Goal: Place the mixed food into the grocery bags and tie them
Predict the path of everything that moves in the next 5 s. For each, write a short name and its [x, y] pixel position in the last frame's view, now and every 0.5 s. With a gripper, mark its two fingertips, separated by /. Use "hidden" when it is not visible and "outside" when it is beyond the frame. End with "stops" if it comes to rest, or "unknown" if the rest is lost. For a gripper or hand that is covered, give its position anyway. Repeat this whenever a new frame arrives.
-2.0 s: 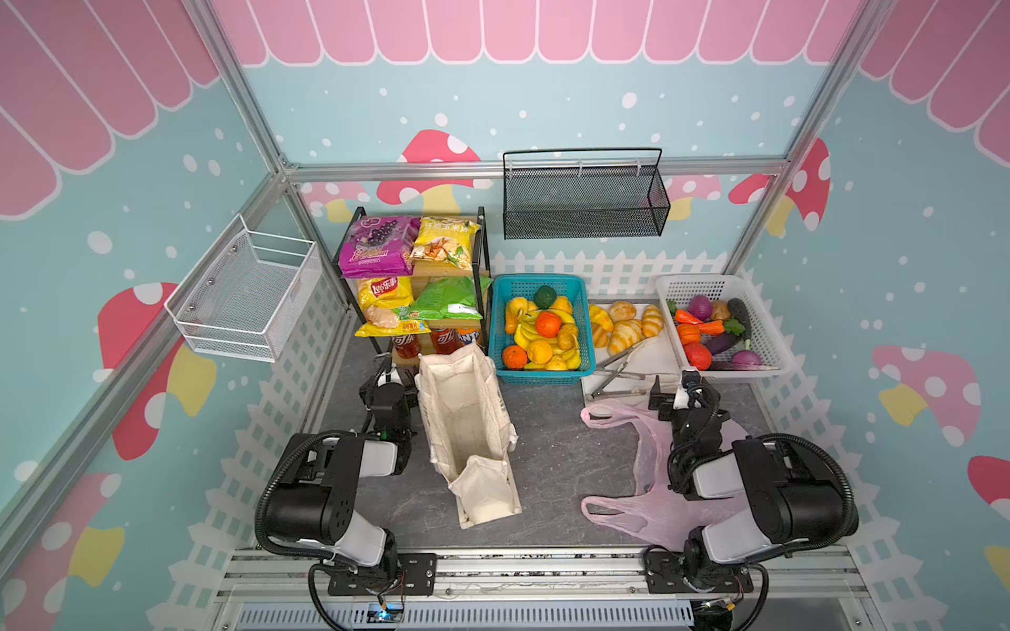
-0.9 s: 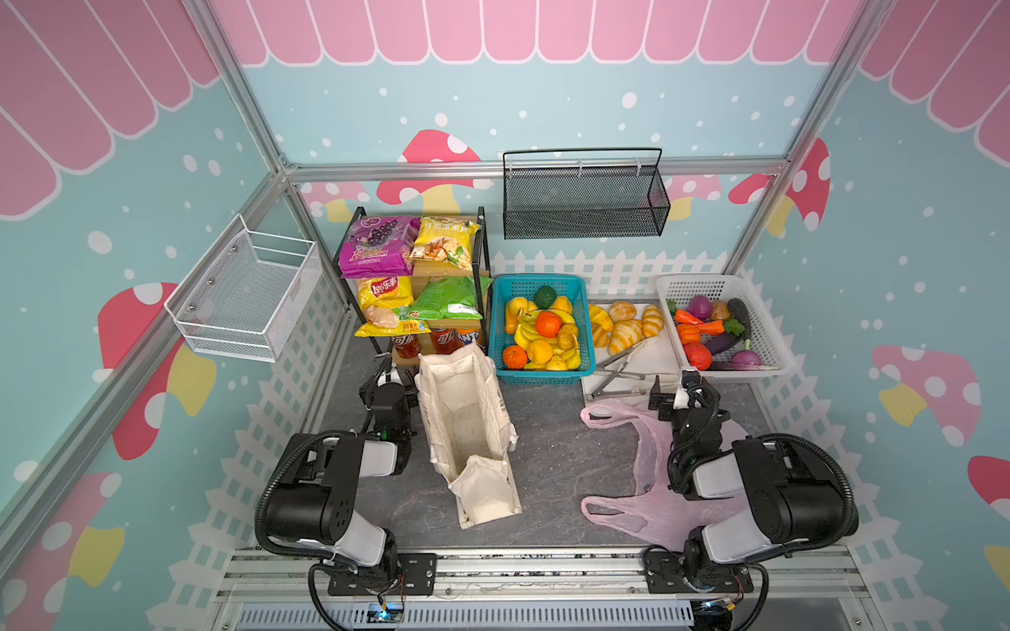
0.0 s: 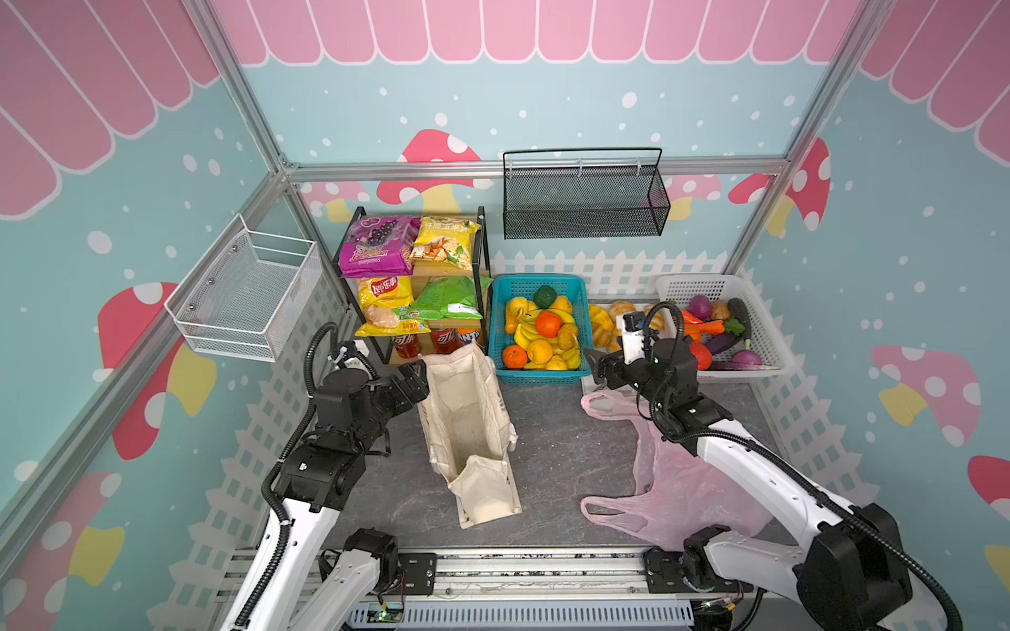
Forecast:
cream canvas tote bag: [469, 432] [481, 431] [501, 434] [515, 435] [526, 432] [539, 426] [555, 416] stops
robot's left gripper: [388, 382]/[423, 365] [456, 398]/[457, 398] [475, 397]/[475, 397] [495, 403]/[498, 402] [508, 401]/[513, 399] [509, 399]/[509, 399] [493, 391]/[509, 389] [413, 333]/[434, 320] [424, 274]/[441, 262] [431, 268]/[446, 254] [436, 262]/[448, 250]
robot's right gripper: [586, 348]/[616, 342] [561, 349]/[586, 340] [504, 388]/[525, 379] [549, 381]/[549, 381] [575, 368]/[579, 366] [555, 402]/[566, 400] [592, 383]/[592, 383] [583, 379]/[583, 379] stops

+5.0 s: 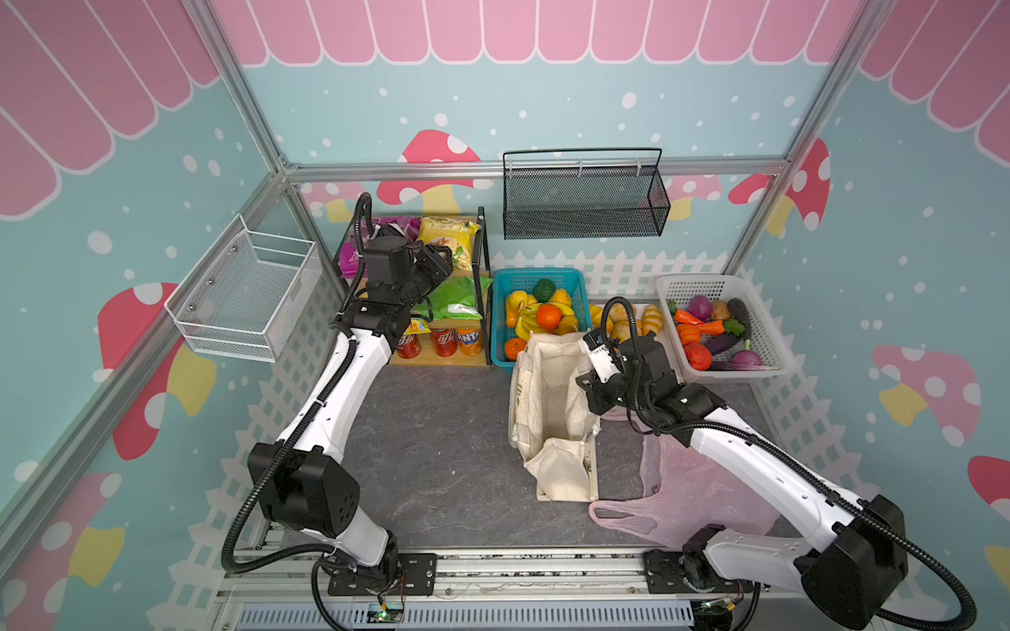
yellow snack packet: [447, 241] [447, 232] [442, 217] [488, 272] [555, 373] [560, 379] [559, 393] [552, 413] stops
robot's left gripper: [436, 262]/[448, 250] [441, 250]/[442, 249] [436, 233]/[436, 233] [483, 307]/[483, 307] [533, 384]/[533, 384] [528, 373]/[528, 373] [540, 382]/[540, 382] [540, 378]/[557, 384] [415, 294]/[443, 290] [339, 283]/[364, 256] [358, 283]/[376, 256]

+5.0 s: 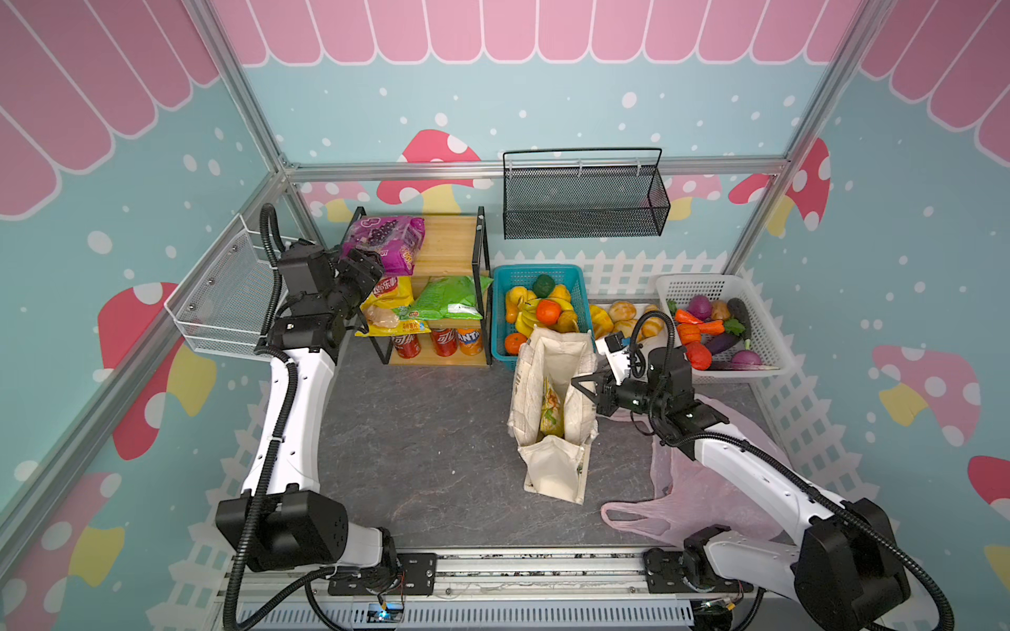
cream canvas tote bag: [554, 413] [554, 413] [554, 413] [554, 412] [555, 412] [555, 413] [555, 413] [555, 412] [537, 412] [498, 410] [472, 407]
yellow snack packet: [551, 412] [551, 412] [552, 410] [554, 409] [554, 409] [555, 410] [556, 410] [554, 409] [530, 406] [484, 403] [460, 403]
purple snack packet: [382, 245] [387, 241] [394, 243] [416, 260] [477, 315] [543, 378] [549, 411] [549, 423] [529, 423] [489, 424] [465, 420]
robot's left gripper: [358, 283]/[376, 256] [369, 265]/[373, 256] [375, 252]/[375, 252] [389, 232]/[389, 232] [486, 300]/[486, 300] [542, 370]/[542, 370] [549, 398]/[558, 402] [509, 370]/[531, 376] [505, 387]/[505, 387] [442, 387]/[442, 387] [419, 397]/[420, 397]
robot's right gripper: [574, 379]/[574, 379] [574, 379]/[574, 379] [575, 378]/[575, 378] [578, 374]/[579, 374] [577, 376]/[578, 376] [578, 377]/[579, 377] [582, 375]/[582, 375] [582, 375]/[582, 375] [579, 374]/[580, 373] [534, 373]/[535, 373] [517, 368]/[524, 365]

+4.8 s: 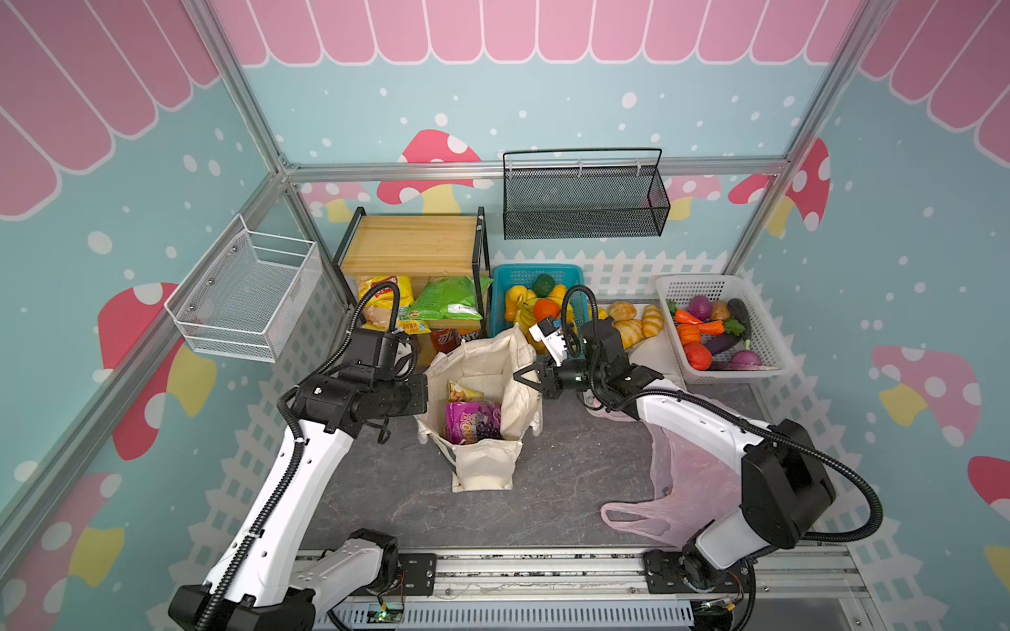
cream canvas tote bag: [480, 409] [461, 405] [445, 402] stops
pink plastic bag: [705, 473] [705, 473] [705, 473] [705, 473] [697, 472] [681, 466] [642, 439] [631, 431] [593, 408] [560, 393] [558, 398]
yellow snack packet: [469, 404] [448, 402] [439, 398] [439, 398] [439, 398] [439, 398] [439, 398] [439, 398] hidden hidden hidden
purple snack packet: [473, 423] [451, 416] [443, 410] [443, 410] [443, 410] [443, 410] [443, 410] [443, 410] hidden hidden hidden
robot's left gripper: [421, 394]/[421, 394] [406, 388]/[406, 388] [383, 366]/[408, 360] [393, 349]/[419, 344] [404, 348]/[429, 345] [477, 358]/[498, 368] [578, 415]/[599, 434] [596, 417]/[612, 430] [585, 384]/[585, 384] [533, 367]/[533, 367] [545, 374]/[545, 374]
robot's right gripper: [517, 372]/[518, 372] [552, 352]/[572, 344] [612, 387]/[645, 385] [634, 406]/[667, 409] [651, 408]/[678, 410] [650, 383]/[651, 383] [629, 357]/[629, 357] [626, 353]/[626, 353] [636, 350]/[638, 350] [617, 353]/[625, 352] [594, 377]/[612, 375]

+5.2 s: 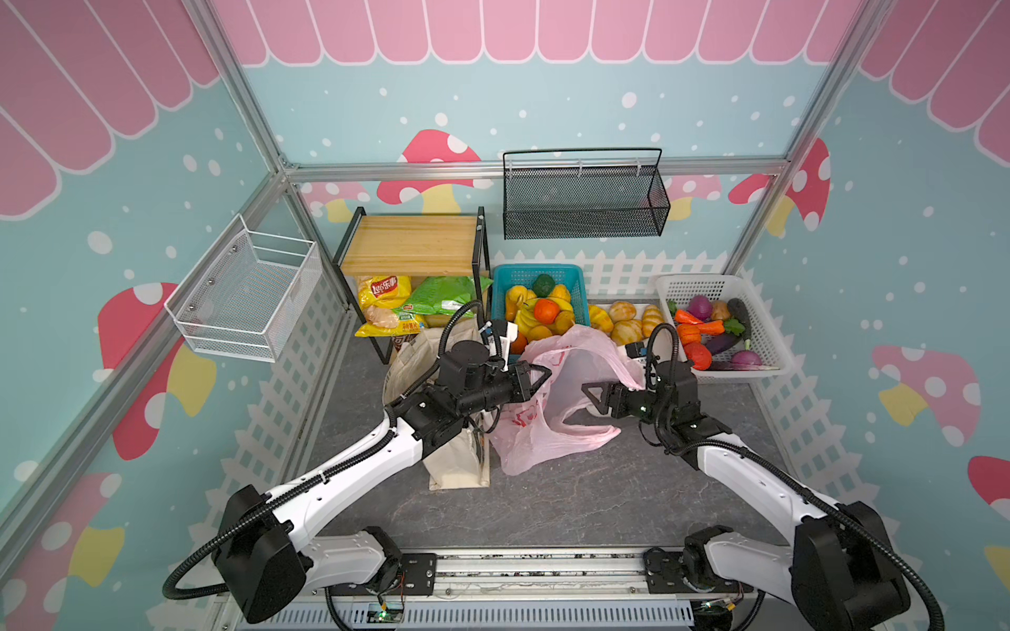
red tomato: [698, 357] [698, 357] hidden [698, 357] [698, 357] [698, 357] [698, 358] [697, 358] [692, 361] [655, 398] [609, 423]
robot's left gripper: [551, 372]/[551, 372] [523, 364]/[523, 364] [538, 376]/[538, 376] [536, 363]/[536, 363] [532, 358]/[532, 358] [534, 358]/[534, 358] [534, 358]/[534, 358] [536, 358]/[536, 358] stops
robot's right gripper: [586, 383]/[603, 384] [623, 383]/[631, 385] [601, 360]/[621, 356] [603, 379]/[624, 375] [622, 379]/[650, 375] [696, 335]/[727, 351] [697, 347]/[726, 360] [694, 348]/[718, 360] [701, 337]/[721, 348] [645, 373]/[662, 377] [589, 416]/[599, 412]

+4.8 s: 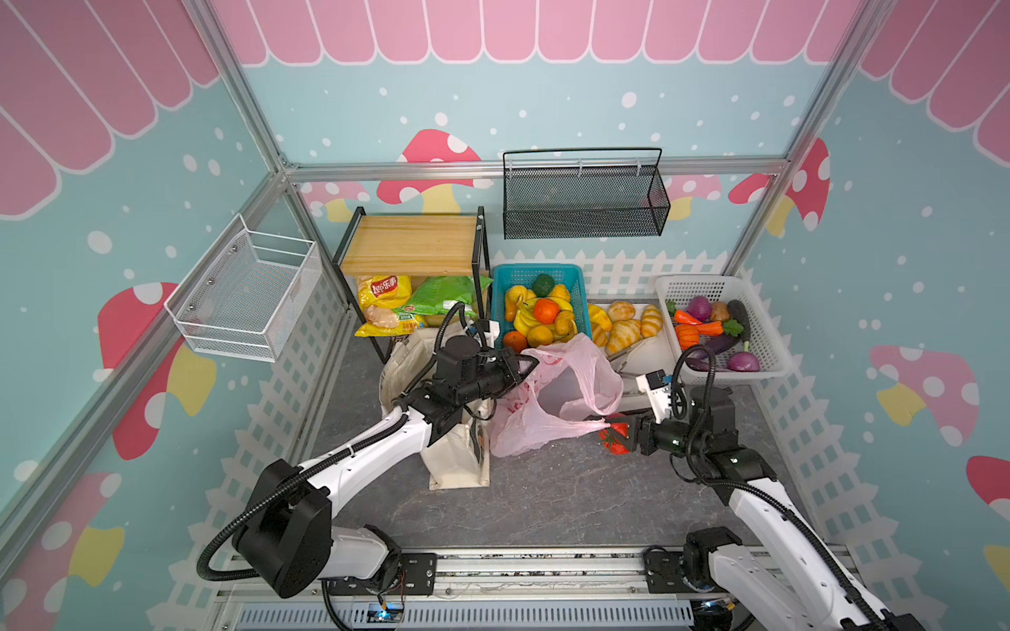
pink plastic bag: [552, 396] [565, 408] [565, 423] [569, 421] [568, 419] [567, 417] [562, 411] [554, 409] stops
red tomato: [615, 437] [595, 395] [589, 393] [596, 387] hidden hidden hidden hidden hidden hidden hidden
robot's left gripper: [538, 361]/[538, 361] [564, 380]/[564, 380] [574, 384]/[574, 384] [581, 390]/[581, 390] [590, 393]/[590, 393] [588, 389]/[588, 389] [556, 366]/[556, 366] [539, 361]/[539, 361] stops
robot's right gripper: [605, 420]/[618, 418] [587, 377]/[598, 379] [579, 384]/[593, 390] [605, 361]/[617, 368] [586, 387]/[600, 395] [570, 387]/[590, 393] [584, 384]/[611, 383] [626, 379]/[655, 381] [702, 316]/[731, 333] [687, 324]/[712, 339] [686, 327]/[703, 338]

